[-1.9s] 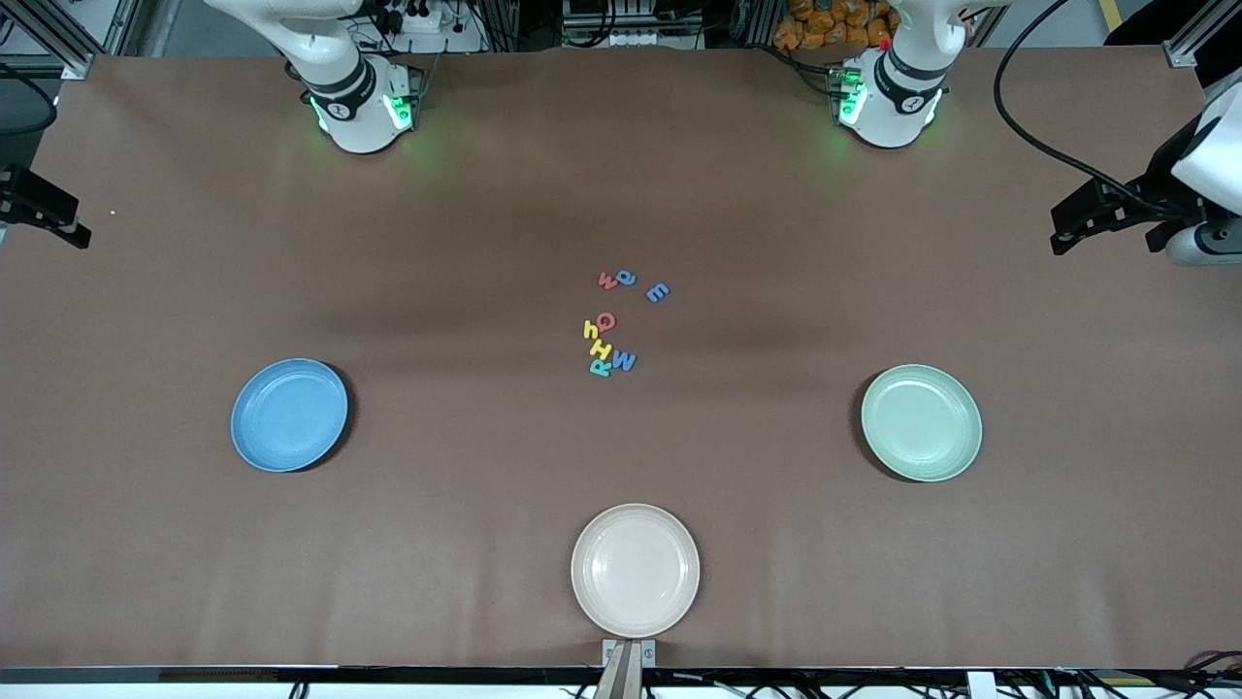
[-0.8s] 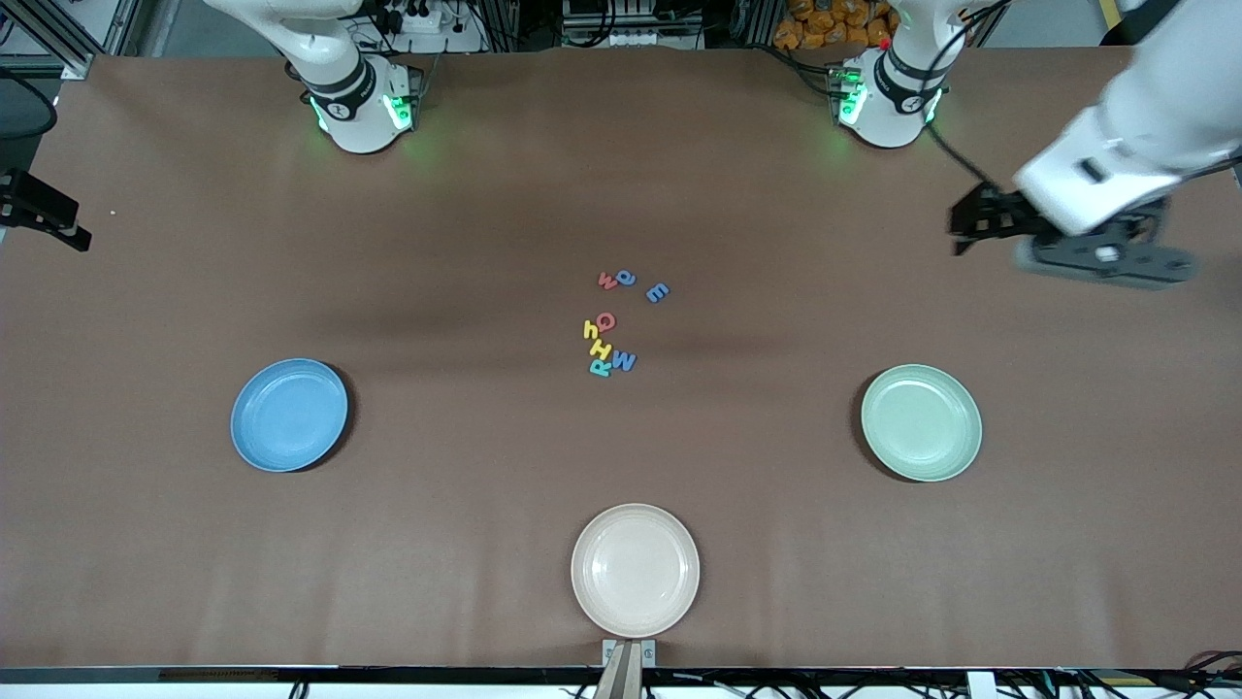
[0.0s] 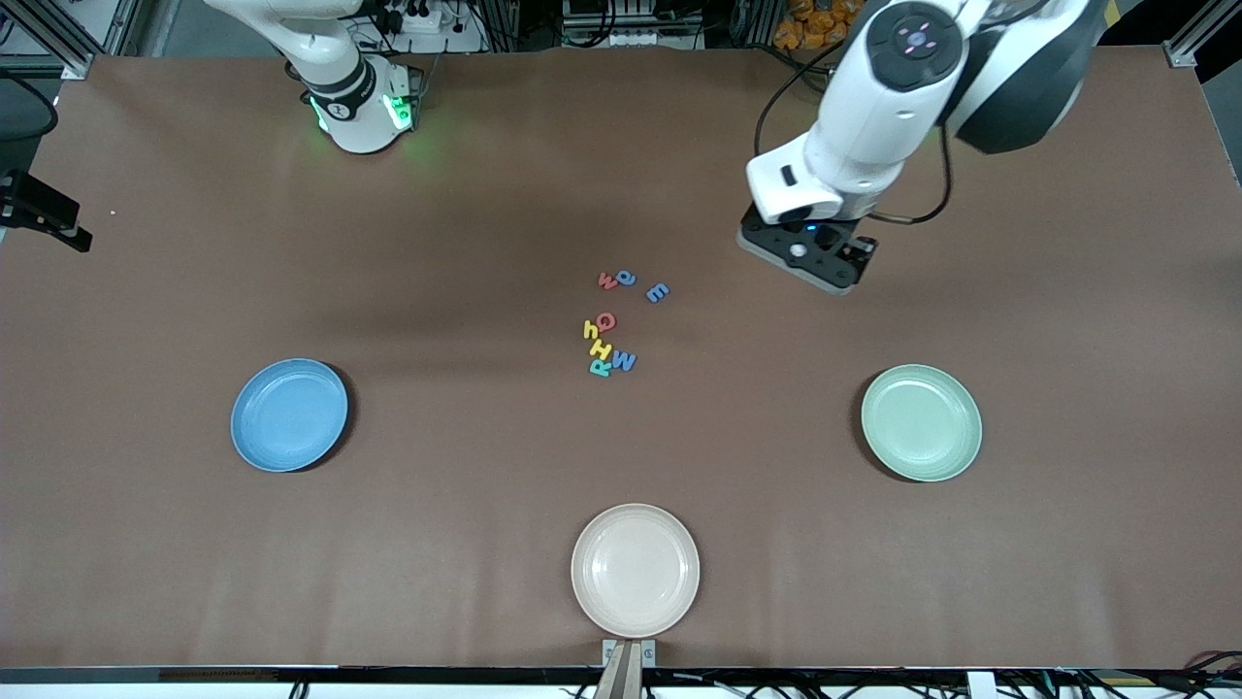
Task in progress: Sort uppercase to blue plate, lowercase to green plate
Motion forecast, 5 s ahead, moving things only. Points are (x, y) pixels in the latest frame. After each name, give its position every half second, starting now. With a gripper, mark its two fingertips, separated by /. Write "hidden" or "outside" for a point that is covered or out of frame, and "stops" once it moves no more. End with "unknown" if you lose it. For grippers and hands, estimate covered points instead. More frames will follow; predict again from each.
robot's left gripper: (760, 249)/(822, 280) (713, 255)/(766, 290) (665, 258)/(713, 291) (639, 260)/(681, 288) (639, 265)/(679, 288) (641, 273)/(679, 296) (641, 273)/(675, 296) (645, 278)/(673, 298) (646, 283)/(670, 300) (651, 289)/(662, 298) (667, 311)/(678, 319)
robot's right gripper: (4, 252)/(90, 247) (16, 260)/(100, 255) (44, 275)/(123, 269) (85, 295)/(158, 286) (159, 328)/(222, 316) (216, 355)/(277, 340) (254, 368)/(312, 351) (288, 383)/(344, 364) (340, 395)/(394, 374) (343, 396)/(397, 375) (363, 398)/(417, 374)

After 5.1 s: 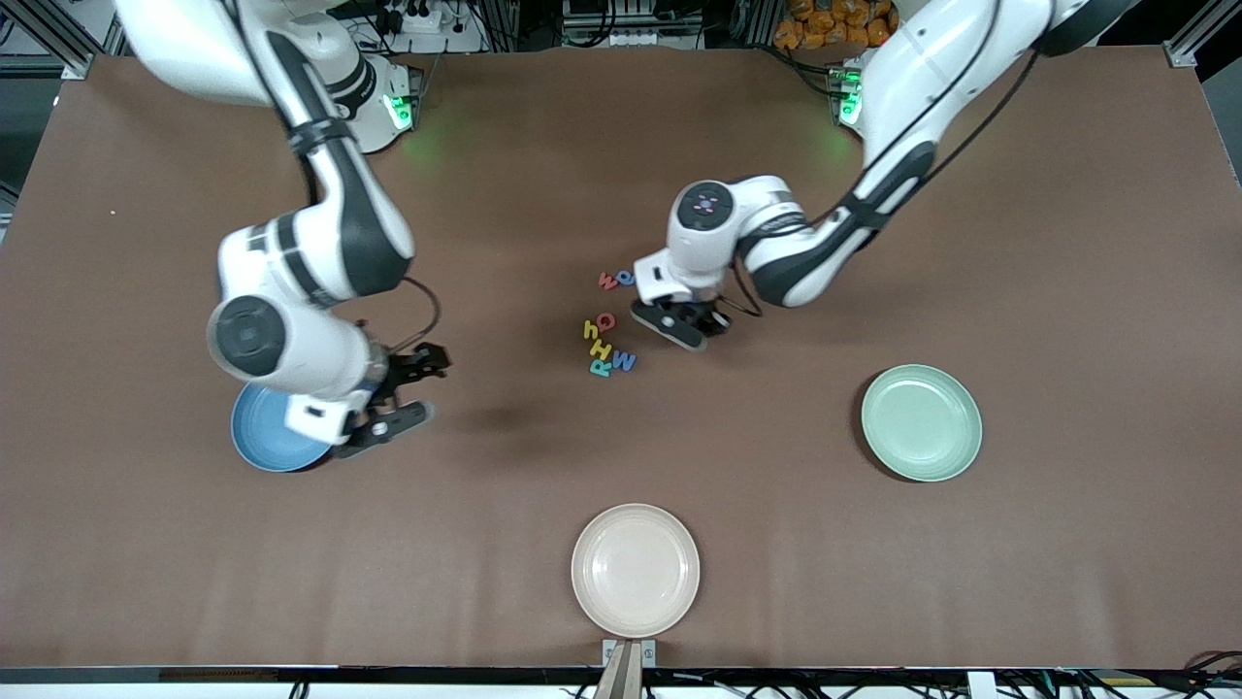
robot's left gripper: (681, 327)/(694, 334) (764, 379)/(778, 385) (845, 407)/(861, 411) (889, 406)/(906, 411) (916, 408)/(933, 412) (910, 410)/(966, 424) (915, 398)/(980, 411) (884, 355)/(955, 372) (919, 328)/(994, 339) (958, 293)/(1038, 300) (964, 284)/(1044, 291)
robot's right gripper: (388, 397)/(442, 371) (501, 398)/(550, 368) (571, 389)/(609, 353) (601, 390)/(628, 348) (617, 382)/(640, 340) (615, 383)/(637, 342) (618, 381)/(633, 354) (619, 378)/(627, 362) (596, 383)/(607, 368) (540, 387)/(557, 375) (443, 409)/(463, 402)

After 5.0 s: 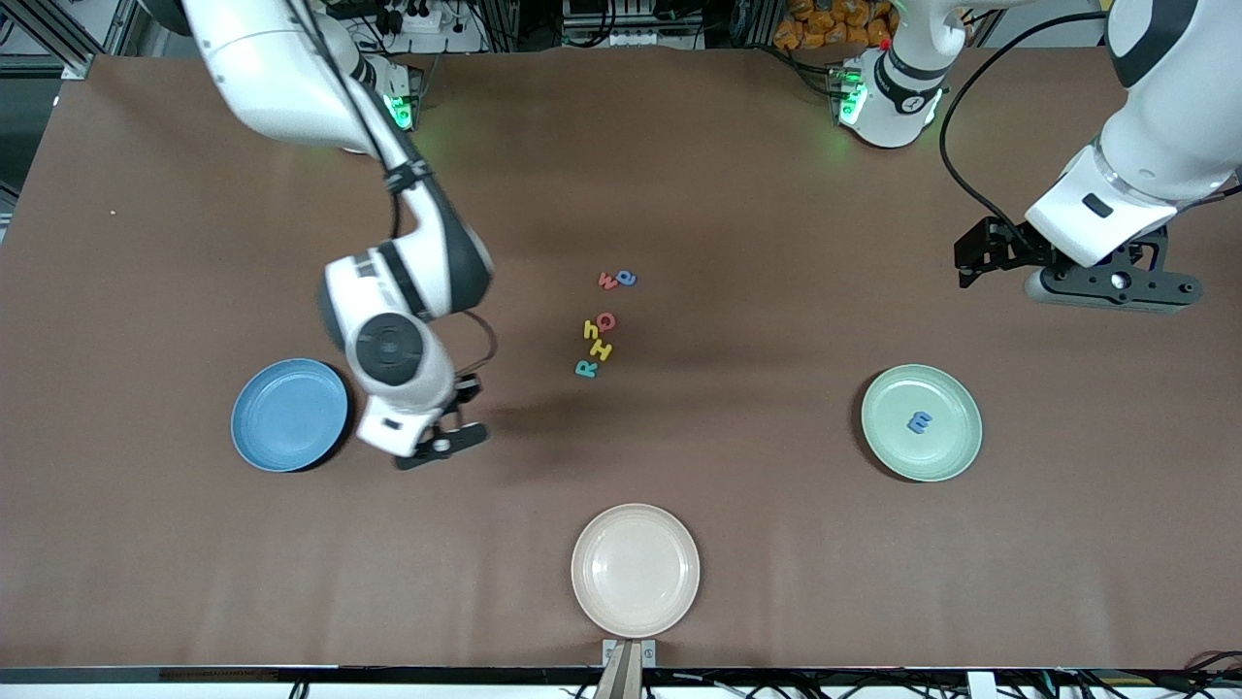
robot's left gripper: (964, 283)/(1044, 290) (966, 276)/(1047, 283) (916, 262)/(994, 276) (740, 246)/(802, 277) (654, 236)/(699, 274) (618, 238)/(648, 280) (612, 244)/(634, 286) (615, 241)/(623, 282) (620, 244)/(618, 283) (626, 255)/(616, 291) (628, 263)/(619, 296)
robot's right gripper: (433, 412)/(454, 404) (343, 408)/(364, 400) (270, 407)/(290, 399) (253, 405)/(288, 392) (238, 425)/(291, 407) (245, 430)/(297, 413) (251, 432)/(302, 416) (252, 432)/(302, 416) (264, 430)/(315, 417) (353, 425)/(405, 420) (376, 422)/(429, 421)

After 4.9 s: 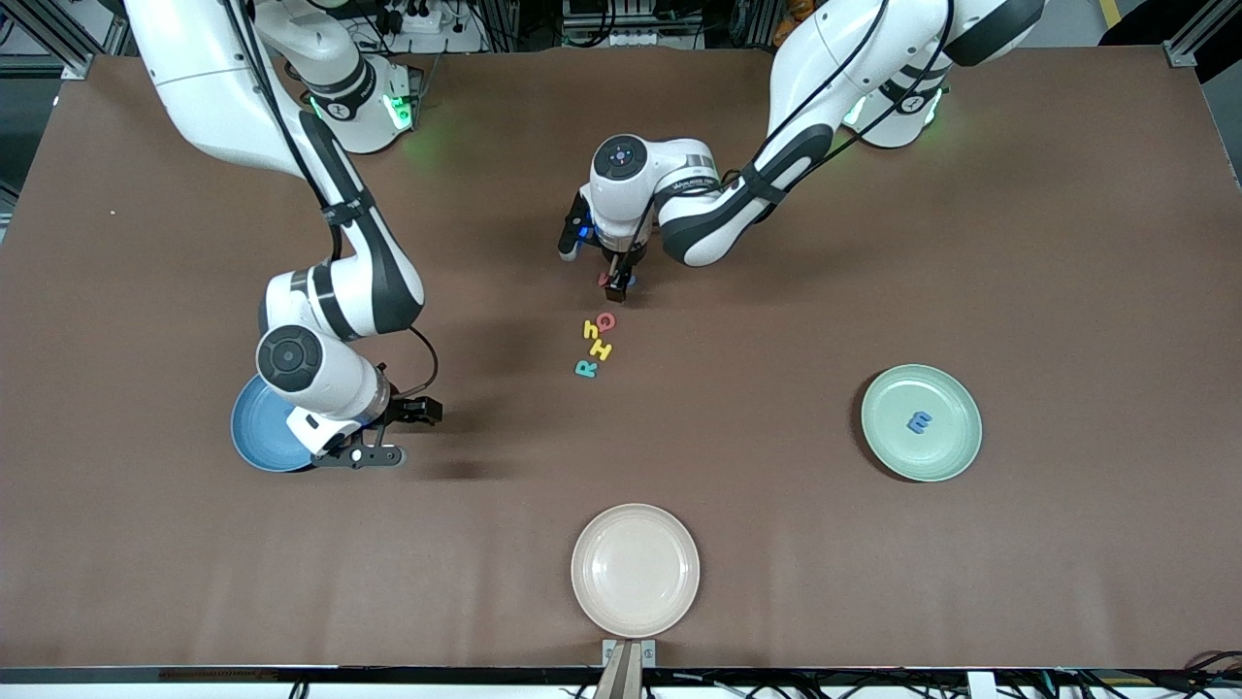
blue letter g: (625, 278) (625, 278) (627, 281) (637, 295) (679, 318) hidden hidden hidden hidden (930, 402) (930, 402)
robot's left gripper: (628, 263)/(618, 296) (627, 266)/(618, 296) (623, 277)/(619, 291) (627, 284)/(624, 296) (667, 311)/(667, 324) (761, 335)/(768, 350) (906, 385)/(920, 398) (949, 391)/(963, 402) (929, 400)/(944, 406) (923, 402)/(964, 419) (914, 386)/(973, 410)
robot's right gripper: (377, 421)/(430, 419) (376, 422)/(429, 421) (404, 413)/(456, 418) (438, 405)/(490, 416) (464, 395)/(513, 411) (533, 379)/(580, 397) (558, 372)/(606, 382) (560, 364)/(606, 379) stops

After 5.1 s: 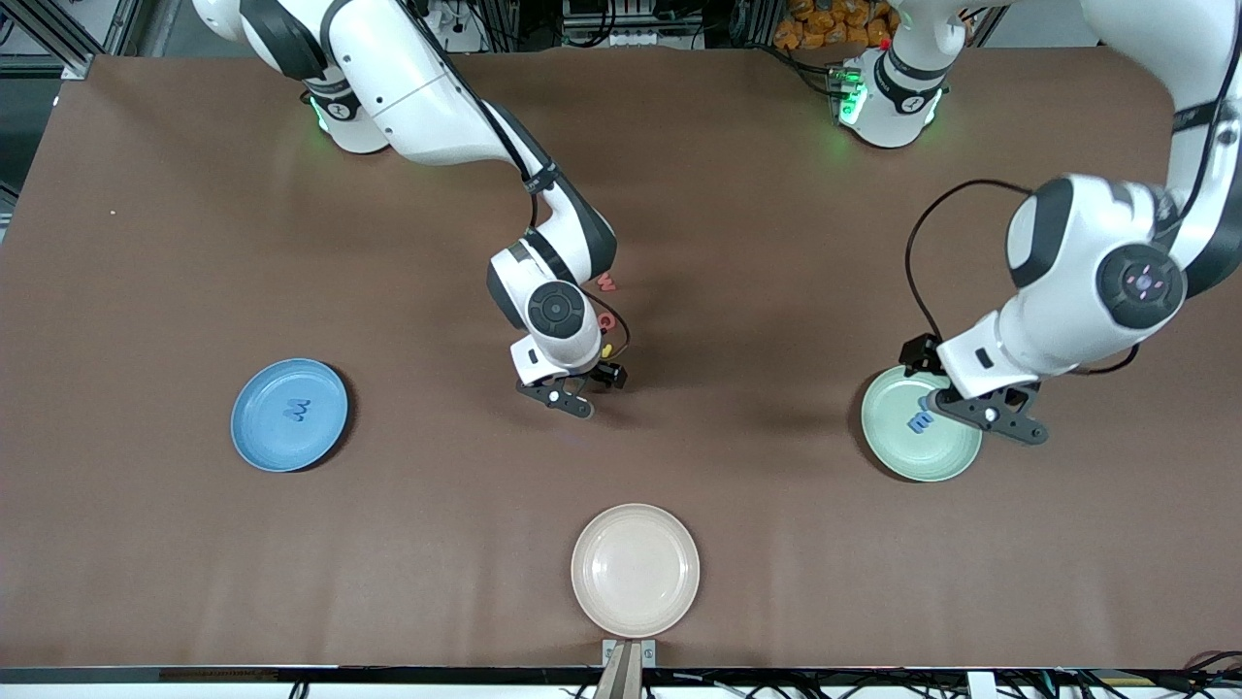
robot's left gripper: (910, 373)/(971, 395) (922, 338)/(994, 351) (944, 329)/(1020, 340) (980, 332)/(1058, 340) (966, 325)/(1043, 331) (811, 301)/(881, 310) (706, 278)/(770, 292) (654, 270)/(713, 290) (625, 260)/(669, 300) (608, 262)/(632, 312) (586, 255)/(599, 304)
robot's right gripper: (563, 363)/(608, 380) (577, 367)/(602, 376) (577, 369)/(596, 375) (494, 397)/(514, 400) (383, 422)/(404, 419) (296, 423)/(317, 416) (271, 424)/(316, 410) (275, 427)/(326, 409) (292, 435)/(343, 418) (307, 449)/(358, 432) (333, 448)/(386, 436)

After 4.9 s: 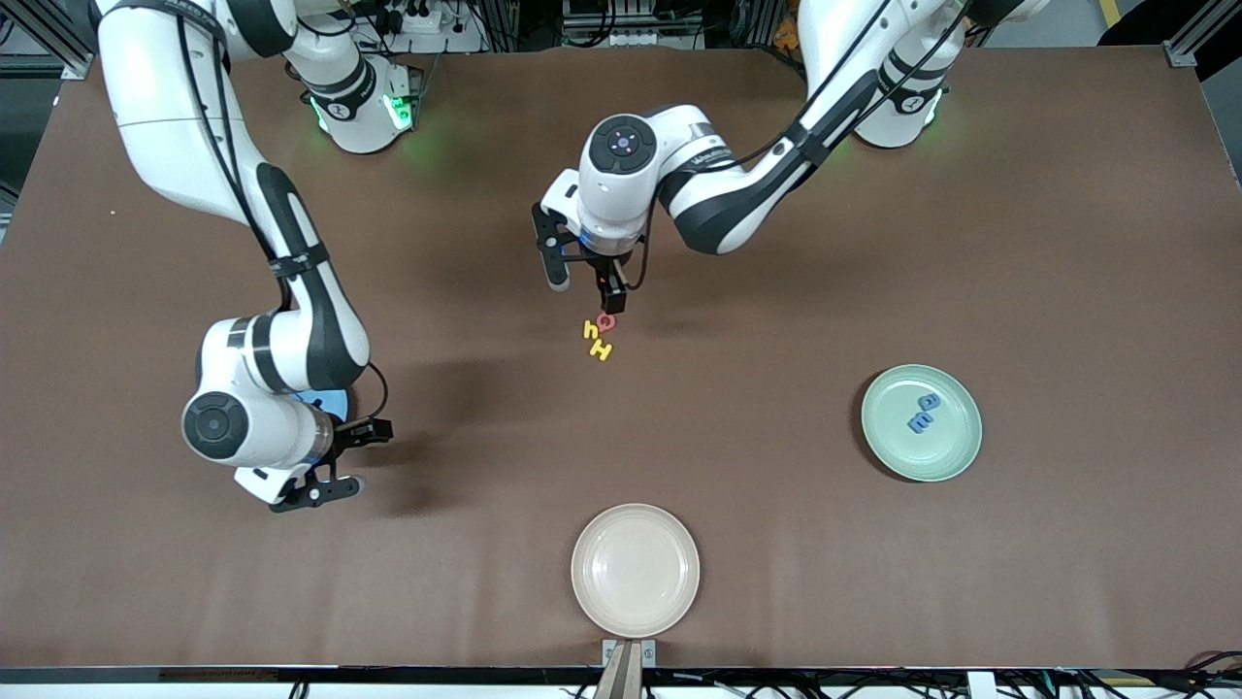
robot's left gripper: (591, 256)/(605, 305) (580, 263)/(587, 310) (577, 259)/(583, 305) (591, 258)/(587, 303) (596, 264)/(589, 304) (584, 271)/(586, 310) (576, 285)/(579, 324) (582, 293)/(585, 330) stops

